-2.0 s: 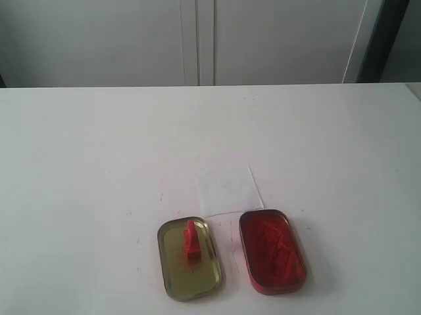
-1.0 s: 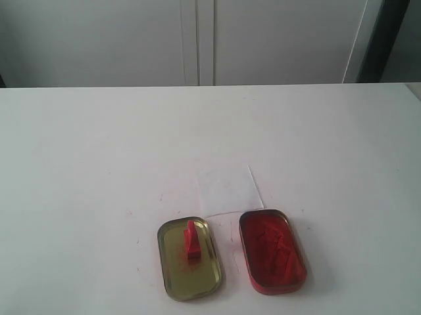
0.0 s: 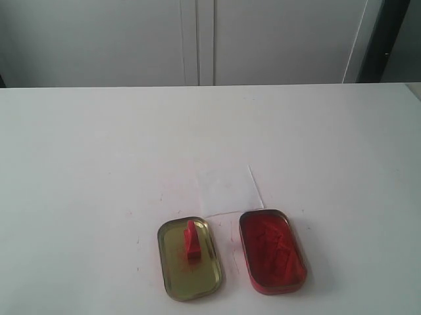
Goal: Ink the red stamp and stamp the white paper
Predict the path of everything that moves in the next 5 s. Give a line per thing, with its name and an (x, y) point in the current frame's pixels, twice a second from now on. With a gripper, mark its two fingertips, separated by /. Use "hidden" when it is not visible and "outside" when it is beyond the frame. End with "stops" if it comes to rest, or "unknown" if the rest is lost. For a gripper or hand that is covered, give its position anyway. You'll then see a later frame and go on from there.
robot's right gripper: outside outside outside outside (417, 202)/(418, 202) (375, 196)/(375, 196) (301, 198)/(301, 198) (235, 199)/(235, 199) (187, 220)/(187, 220) (190, 222)/(191, 222) (183, 222)/(207, 215)

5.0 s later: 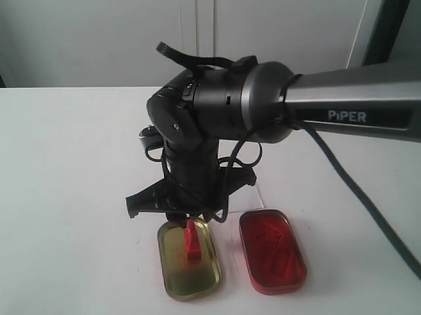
red stamp: (192, 243) (192, 243) (193, 242) (189, 203) (223, 208) (272, 218) (277, 217) (277, 224) (278, 226) stops
robot's right gripper: (183, 222)/(207, 215) (183, 238)/(206, 231) (190, 240)/(198, 238) (184, 206)/(192, 203) (215, 202)/(222, 199) (270, 217)/(278, 214) (274, 213)/(282, 210) (271, 222)/(278, 219) (274, 223)/(281, 221) (272, 223)/(279, 221) (273, 232)/(280, 230)

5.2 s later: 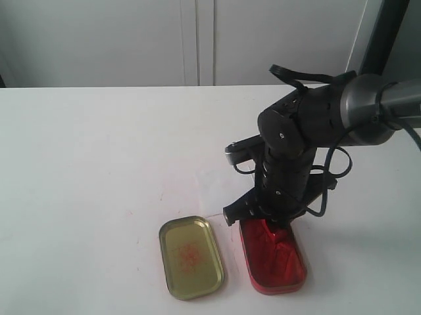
red stamp: (276, 228) (276, 228) (278, 228) (280, 226) (281, 222) (282, 220) (283, 219) (283, 217) (280, 213) (267, 195) (245, 175)
robot's right gripper: (273, 233)/(280, 230) (273, 233)/(280, 231) (272, 229)/(279, 227) (277, 225)/(284, 223) (277, 221)/(285, 219) (279, 222)/(286, 219) (279, 218)/(287, 215) (279, 218)/(287, 215) (278, 216)/(286, 214) (264, 193)/(271, 191) (244, 173)/(251, 171)

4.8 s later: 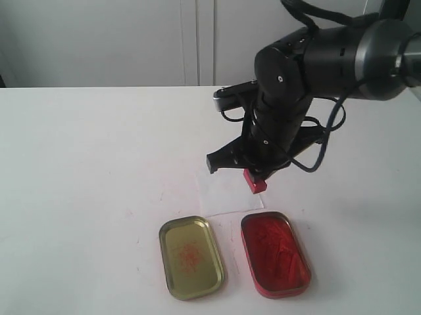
red stamp: (255, 179) (230, 170) (226, 181) (226, 182) (227, 185) stops
robot's right gripper: (253, 179)/(260, 177) (227, 170)/(234, 168) (224, 180)/(230, 178) (223, 180)/(230, 179) (224, 188)/(230, 186) (228, 199)/(234, 197) stops

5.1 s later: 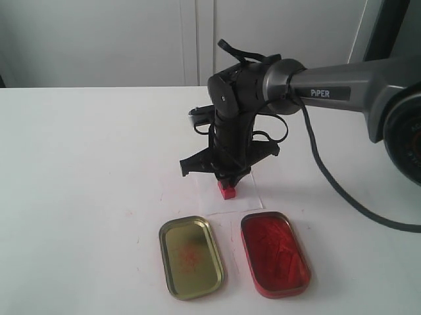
red stamp: (227, 187) (230, 189) (235, 194) (238, 189) (228, 179) (211, 183) (202, 181) (192, 180) (183, 184) (174, 195) (172, 198)
white paper: (229, 191) (231, 193) (236, 197) (239, 201) stops
robot's right gripper: (228, 195)/(234, 194) (228, 190)/(234, 189) (231, 192)/(237, 191) (234, 183)/(241, 182) (233, 175)/(240, 173) (211, 178)/(218, 178) (222, 171)/(228, 173) (208, 165)/(214, 168) (170, 180)/(176, 183) (164, 194)/(170, 196) (163, 194)/(172, 198)

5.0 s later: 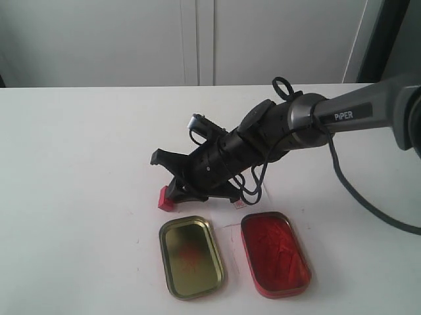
red stamp: (172, 198) (174, 198) (180, 200) stops
robot's right gripper: (164, 194)/(171, 197) (158, 189)/(180, 199) (175, 177)/(197, 187) (200, 158)/(200, 158) (213, 159)/(213, 159) (243, 188)/(243, 188) (283, 174)/(283, 174) (327, 193)/(327, 193) (359, 192)/(359, 192) (364, 209)/(364, 209) (380, 219)/(380, 219)

